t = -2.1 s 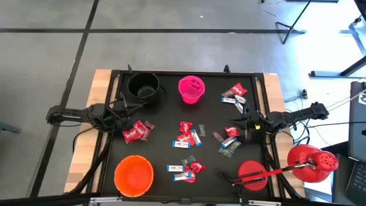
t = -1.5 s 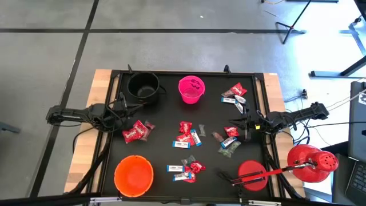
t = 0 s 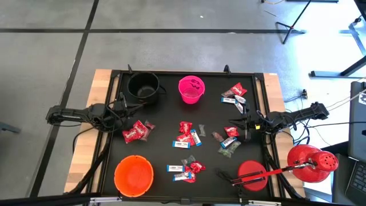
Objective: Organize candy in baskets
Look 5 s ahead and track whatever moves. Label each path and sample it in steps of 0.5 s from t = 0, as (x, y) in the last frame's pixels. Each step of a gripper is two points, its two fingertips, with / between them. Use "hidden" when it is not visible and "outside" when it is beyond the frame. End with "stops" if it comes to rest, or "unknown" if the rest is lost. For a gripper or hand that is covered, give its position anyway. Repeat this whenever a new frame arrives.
right gripper: (229, 120)/(229, 121) (229, 120)/(229, 121) (229, 120)/(229, 121) (229, 120)/(229, 121) (229, 120)/(229, 121) (229, 120)/(229, 121) (229, 120)/(229, 121) (230, 117)/(229, 121) (234, 109)/(231, 115) (237, 103)/(234, 106) (236, 102)/(233, 105)

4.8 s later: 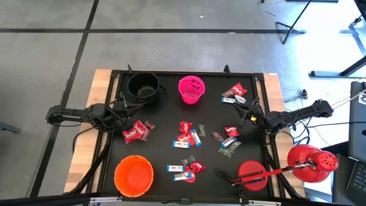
blue candy in clear wrapper: (240, 99) (240, 99) (240, 99) (240, 99) hidden hidden hidden hidden (235, 99) (232, 95) (227, 88)
right gripper: (236, 102)/(233, 105) (236, 102)/(233, 105) (237, 102)/(234, 105) (237, 102)/(235, 107) (236, 101)/(234, 106) (235, 99)/(232, 104) (233, 97)/(230, 103) (234, 98)/(232, 102) (235, 98)/(234, 101) (233, 95)/(232, 97) (230, 89)/(229, 91)

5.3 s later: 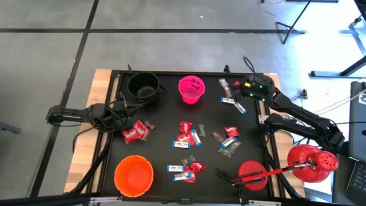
blue candy in clear wrapper: (224, 84) (218, 86) (213, 88) (211, 94) (208, 96) (204, 96) (204, 98) (203, 99) (203, 100) (203, 101) (187, 91)
left gripper: (143, 104)/(143, 105) (143, 104)/(143, 105) (143, 104)/(143, 105) (137, 100)/(137, 101) (146, 99)/(146, 100) (159, 99)/(159, 101) (178, 100)/(178, 102) (192, 95)/(192, 104) (199, 96)/(199, 104) (201, 99)/(201, 102) (185, 91)/(186, 92)
right gripper: (228, 86)/(227, 88) (221, 87)/(221, 88) (217, 88)/(216, 89) (214, 93)/(214, 95) (211, 95)/(211, 96) (208, 95)/(208, 97) (206, 96)/(206, 98) (206, 97)/(206, 99) stops

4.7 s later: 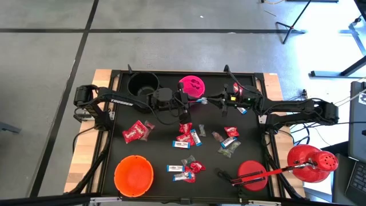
blue candy in clear wrapper: (202, 101) (177, 85) hidden hidden hidden hidden (146, 90) stops
red candy in clear wrapper: hidden hidden hidden hidden hidden hidden hidden hidden hidden (214, 85) (202, 88)
left gripper: (201, 100)/(201, 101) (175, 85)/(176, 86) (150, 84)/(151, 85) (148, 84)/(151, 89) (152, 85)/(156, 93) (160, 89)/(163, 98) (163, 93)/(165, 102) stops
right gripper: (205, 97)/(205, 101) (207, 95)/(206, 102) (207, 95)/(206, 102) (210, 92)/(208, 99) (217, 91)/(213, 98) (225, 92)/(221, 99) (227, 92)/(223, 98) (228, 92)/(225, 97) (226, 93)/(226, 95) (216, 87)/(215, 89) (203, 90)/(202, 92)

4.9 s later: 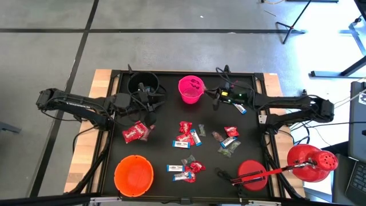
red candy in clear wrapper: (204, 88) (194, 88) (192, 91) stops
red Skittles packet: (140, 128) (140, 128) (140, 128) hidden hidden hidden (144, 130) (144, 130) (148, 125) (150, 130) (135, 159)
left gripper: (164, 94)/(165, 102) (164, 94)/(165, 102) (162, 95)/(164, 103) (156, 103)/(157, 111) (148, 115)/(147, 124) (143, 124)/(140, 133) (143, 126)/(140, 135) (143, 128)/(141, 134) (145, 125)/(144, 128) (147, 128)/(145, 131) (134, 157)/(132, 160)
right gripper: (205, 90)/(204, 92) (194, 90)/(194, 92) (195, 87)/(194, 92) (198, 89)/(197, 95) (202, 93)/(201, 99) (205, 95)/(204, 101) stops

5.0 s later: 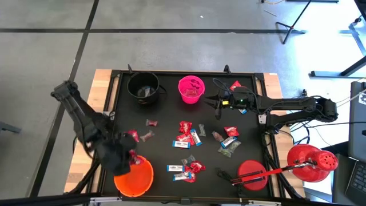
red Skittles packet: (135, 159) (135, 166) (136, 173) stops
red Skittles packet: (130, 137) (130, 137) (130, 137) (130, 137) (130, 137) (130, 137) (131, 136) (130, 129) hidden hidden hidden
left gripper: (134, 157)/(132, 160) (136, 162)/(131, 165) (138, 166)/(130, 171) (138, 147)/(130, 154) (136, 133)/(131, 140) (134, 132)/(130, 141) (133, 135)/(131, 139) (132, 128)/(131, 131) (134, 138)/(131, 142) (137, 153)/(131, 157) (140, 167)/(132, 172)

